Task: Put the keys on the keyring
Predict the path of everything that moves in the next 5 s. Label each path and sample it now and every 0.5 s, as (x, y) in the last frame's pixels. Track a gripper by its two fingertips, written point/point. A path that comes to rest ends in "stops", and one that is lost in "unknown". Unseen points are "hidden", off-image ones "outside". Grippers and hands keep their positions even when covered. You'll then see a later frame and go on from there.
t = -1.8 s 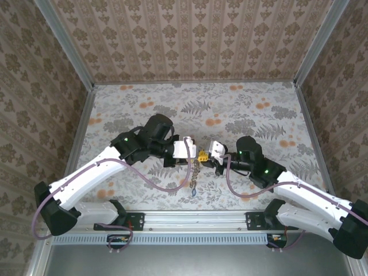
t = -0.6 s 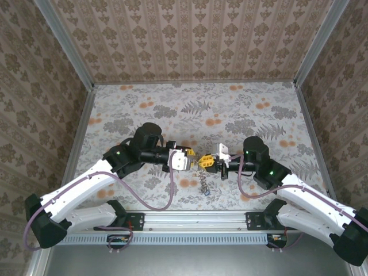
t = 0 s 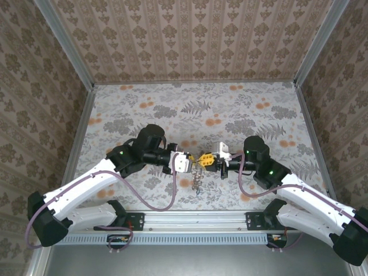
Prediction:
key with blue tag: (198, 191) (192, 195) (195, 195) (198, 193) (192, 191) (186, 190) (183, 191) (186, 193) (191, 194) (196, 194) (197, 193)
robot's left gripper: (194, 163)/(194, 163) (190, 163)/(190, 169) (193, 160)/(193, 165) (195, 159)/(194, 164) (193, 160)/(193, 160) (191, 162)/(191, 163) (191, 164)/(191, 164) (191, 163)/(191, 163) (190, 161)/(190, 164) (189, 159)/(189, 163) (188, 159)/(188, 164)
robot's right gripper: (198, 162)/(198, 162) (199, 157)/(199, 157) (198, 159)/(198, 159) (197, 160)/(197, 160) (199, 165)/(200, 157) (198, 166)/(199, 159) (194, 166)/(194, 162) (193, 163)/(193, 161) (192, 161)/(192, 161) stops

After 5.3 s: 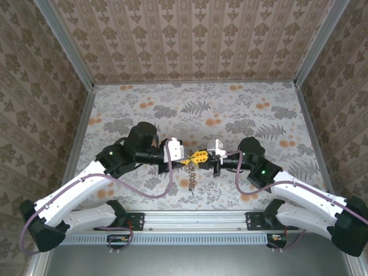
large metal keyring disc: (191, 169) (192, 169) (193, 170) (193, 169) (193, 170) (191, 171) (189, 169) (184, 160) (183, 141) (193, 132) (194, 130)
key with blue tag: (193, 192) (204, 189) (198, 194) (194, 189) (194, 192) (192, 198) (188, 192) (178, 182) (168, 158) (178, 147) (180, 149)
key with black tag: hidden hidden hidden (206, 171) hidden hidden hidden hidden hidden (205, 144) (205, 144)
robot's left gripper: (189, 159)/(189, 161) (186, 162)/(186, 173) (187, 160)/(188, 174) (195, 159)/(197, 172) (194, 162)/(194, 163) (189, 162)/(189, 164) (185, 158)/(185, 160) (185, 142)/(185, 143) (183, 118)/(182, 118) (193, 114)/(192, 114) (196, 100)/(195, 101)
robot's right gripper: (191, 158)/(191, 158) (192, 160)/(192, 160) (192, 159)/(192, 159) (192, 157)/(192, 157) (193, 157)/(193, 157) (194, 161)/(194, 161) (193, 162)/(193, 162) (198, 163)/(200, 154) (214, 156)/(229, 138) (223, 154)/(242, 138) (226, 154)/(245, 138)

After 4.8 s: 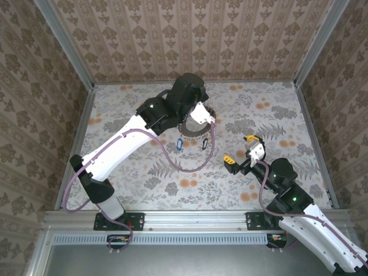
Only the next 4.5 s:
large metal keyring disc: (196, 122) (192, 141) (222, 160) (219, 169) (193, 159) (187, 158) (182, 165) stops
key with blue tag: (179, 144) (181, 158) (225, 186) (221, 194) (200, 172) (205, 174) (203, 177) stops
key with black tag: (205, 144) hidden hidden (224, 174) hidden (187, 144) stops
robot's left gripper: (199, 88)/(198, 89) (193, 124)/(192, 125) (218, 144)/(217, 145) (221, 152)/(221, 153) (187, 149)/(187, 150) (169, 158)/(168, 159) (160, 168)/(160, 172) (146, 134)/(158, 152) (123, 141)/(142, 147) (117, 131)/(136, 134)
robot's right gripper: (225, 154)/(244, 138) (228, 154)/(247, 139) (249, 141)/(274, 136) (261, 139)/(286, 141) (253, 139)/(276, 141) (251, 139)/(273, 141) (249, 139)/(271, 141) (249, 137)/(272, 138) (247, 137)/(268, 135) (245, 131)/(265, 130)

